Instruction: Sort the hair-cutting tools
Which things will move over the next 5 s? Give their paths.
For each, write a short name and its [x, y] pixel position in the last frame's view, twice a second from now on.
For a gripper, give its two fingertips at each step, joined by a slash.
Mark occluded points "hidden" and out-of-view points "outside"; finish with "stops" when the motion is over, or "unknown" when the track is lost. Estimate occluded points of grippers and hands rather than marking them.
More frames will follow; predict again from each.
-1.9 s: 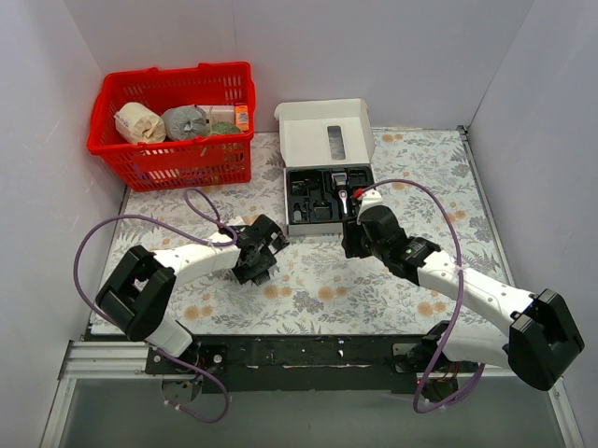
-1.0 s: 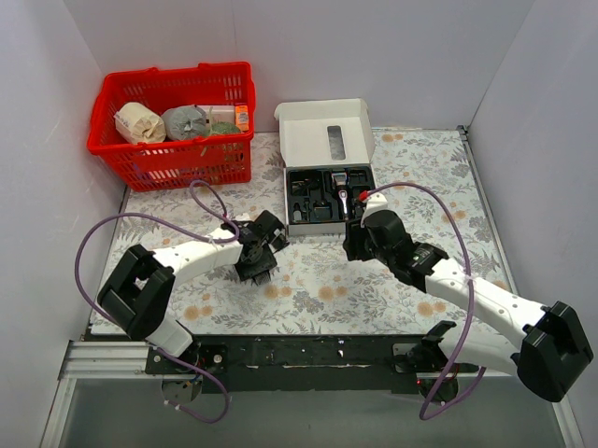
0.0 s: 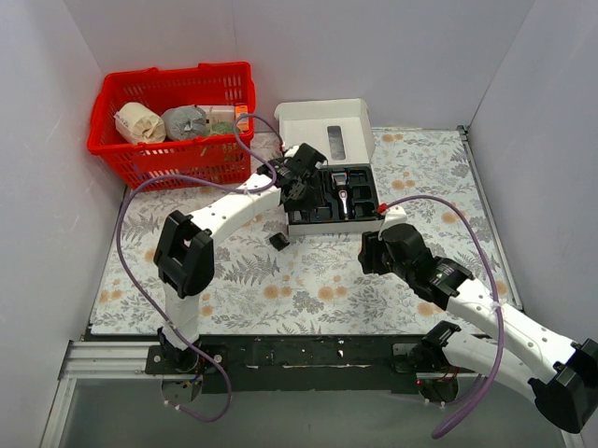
robot's left gripper: [300, 208]/[316, 206] [312, 206]/[327, 205] [317, 201]/[332, 200] [318, 206]/[333, 204] [315, 204]/[330, 202] [314, 205]/[329, 203] [315, 205]/[330, 203] [314, 206]/[330, 204] [313, 206]/[331, 203] [311, 206]/[333, 203] [303, 205]/[335, 201]
robot's right gripper: [359, 256]/[376, 252] [359, 262]/[376, 259] [360, 267]/[376, 263] [360, 268]/[377, 264] [359, 268]/[376, 265] [359, 269]/[376, 265] [360, 270]/[376, 266] [360, 270]/[376, 266] [360, 270]/[376, 266] [360, 271]/[377, 267] [355, 268]/[371, 263]

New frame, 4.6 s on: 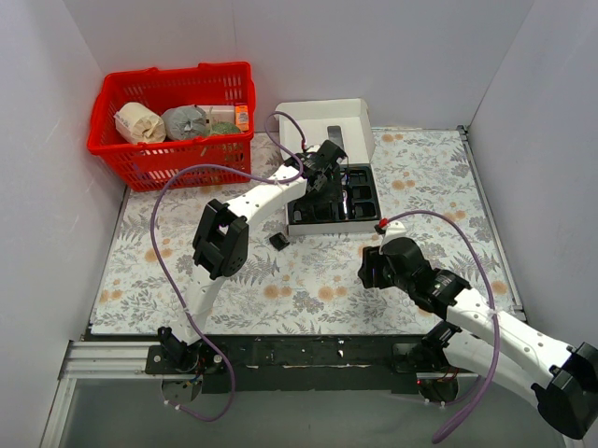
robot's left gripper: [309, 206]/[334, 203] [302, 198]/[335, 194] [270, 205]/[305, 197] [254, 223]/[288, 213] [255, 228]/[289, 218] stops
robot's right gripper: [359, 272]/[376, 268] [351, 257]/[367, 253] [340, 227]/[340, 227] [330, 207]/[330, 207] [331, 204]/[331, 204] [330, 206]/[330, 206] [329, 203]/[329, 203] [327, 201]/[327, 201] [325, 203]/[325, 203] [326, 206]/[326, 206] [328, 195]/[328, 195]

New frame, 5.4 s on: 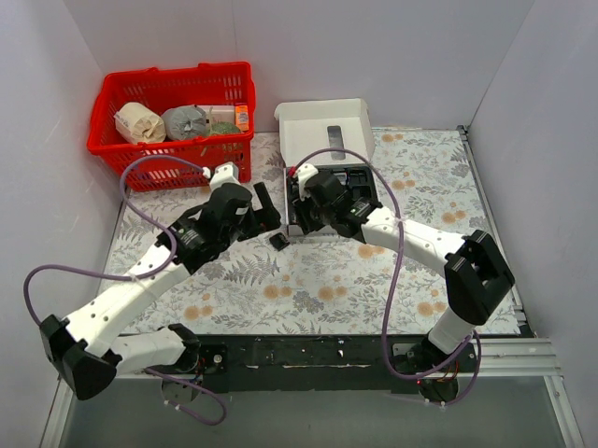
small black clipper guard: [278, 242] hidden [278, 242] [278, 242] [289, 252] [311, 272] [331, 280] [335, 280] [335, 280] hidden hidden
robot's left gripper: [245, 225]/[279, 214] [228, 236]/[260, 223] [219, 243]/[251, 231] [219, 244]/[252, 231] [220, 243]/[253, 231] [220, 244]/[252, 231] [225, 245]/[257, 233] [230, 244]/[262, 234] [230, 244]/[263, 234] [232, 241]/[265, 232] [234, 239]/[268, 230]
robot's right gripper: [299, 221]/[310, 213] [270, 247]/[286, 233] [249, 234]/[265, 222] [264, 236]/[271, 231] [273, 242]/[279, 238] [299, 262]/[306, 257] [329, 266]/[338, 264] [335, 261]/[354, 254] [325, 277]/[344, 262] [323, 287]/[340, 271] [323, 284]/[338, 271]

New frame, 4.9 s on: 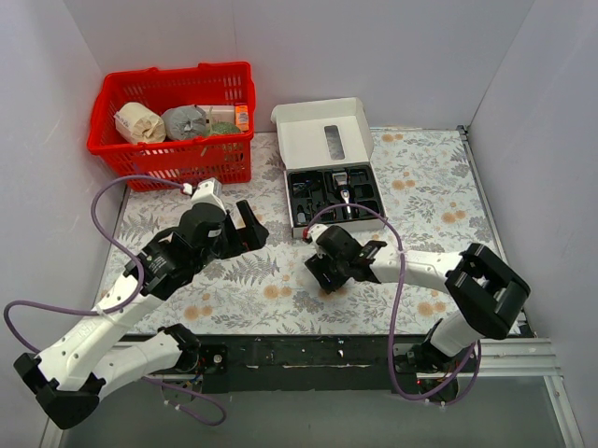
white hair clipper kit box with black tray: [329, 167] [329, 167] [329, 167] [329, 167] [329, 167] [329, 167] [321, 176] [312, 203] [308, 220] stops
robot's left gripper: [234, 239]/[267, 231] [242, 240]/[275, 231] [259, 227]/[292, 220] [294, 202]/[326, 196] [309, 182]/[341, 177] [305, 192]/[335, 188] [300, 203]/[330, 199] [290, 233]/[321, 234] [280, 254]/[311, 260] [272, 242]/[305, 249] [253, 255]/[286, 256]
robot's right gripper: [322, 284]/[337, 271] [329, 282]/[341, 272] [341, 279]/[355, 270] [350, 271]/[365, 264] [351, 275]/[366, 268] [351, 277]/[366, 270] [353, 279]/[368, 272] [358, 270]/[373, 263] [356, 267]/[371, 257] [349, 257]/[362, 245] [346, 234]/[355, 219]

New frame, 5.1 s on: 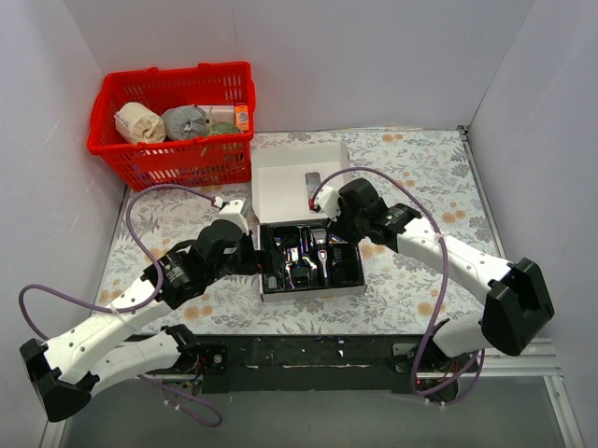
robot's left gripper: [252, 255]/[285, 256] [251, 256]/[282, 258] [259, 261]/[288, 267] [259, 260]/[288, 267] [261, 261]/[289, 269] [262, 261]/[290, 269] [258, 254]/[288, 258] [254, 256]/[284, 256] [252, 256]/[283, 257] [251, 249]/[284, 249] [234, 211]/[269, 201]
robot's right gripper: [344, 232]/[352, 217] [333, 233]/[337, 218] [333, 240]/[334, 225] [335, 239]/[336, 225] [335, 241]/[337, 222] [331, 231]/[336, 210] [335, 228]/[335, 228] [340, 235]/[340, 235] [340, 236]/[340, 236] [342, 233]/[342, 233] [359, 194]/[383, 188]

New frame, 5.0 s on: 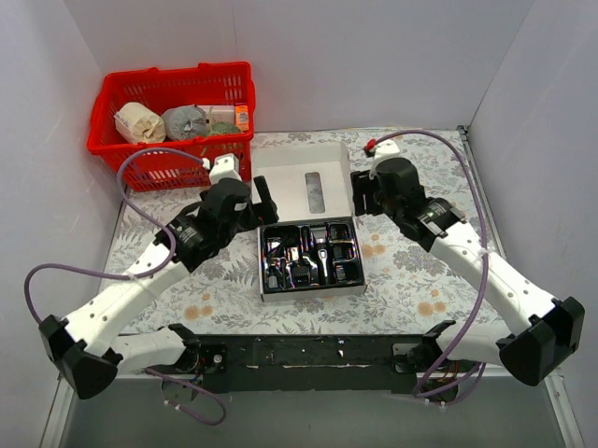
white hair clipper kit box with black tray: [307, 222] [307, 222] [307, 222] [307, 222] [307, 222] [307, 222] [308, 221] [308, 217] [307, 215] [289, 229] [286, 235]
small black clipper guard: [342, 251] [342, 251] [342, 251] [342, 251] [342, 251] [342, 251] [342, 251] [343, 250] [341, 252] [318, 275] [314, 277]
robot's left gripper: [238, 213]/[274, 205] [213, 197]/[238, 181] [226, 177]/[238, 169] [236, 173]/[243, 169] [218, 195]/[224, 190] [230, 205]/[232, 203] [243, 203]/[245, 201] [249, 202]/[251, 200] [250, 174]/[253, 173] [251, 179]/[253, 177] [244, 182]/[246, 180]
robot's right gripper: [355, 197]/[378, 191] [400, 179]/[400, 179] [382, 174]/[382, 174] [370, 172]/[370, 172] [373, 178]/[373, 178] [371, 177]/[371, 177] [356, 187]/[356, 187] [345, 180]/[345, 180] [343, 182]/[343, 182] [340, 198]/[340, 198] [350, 200]/[350, 200]

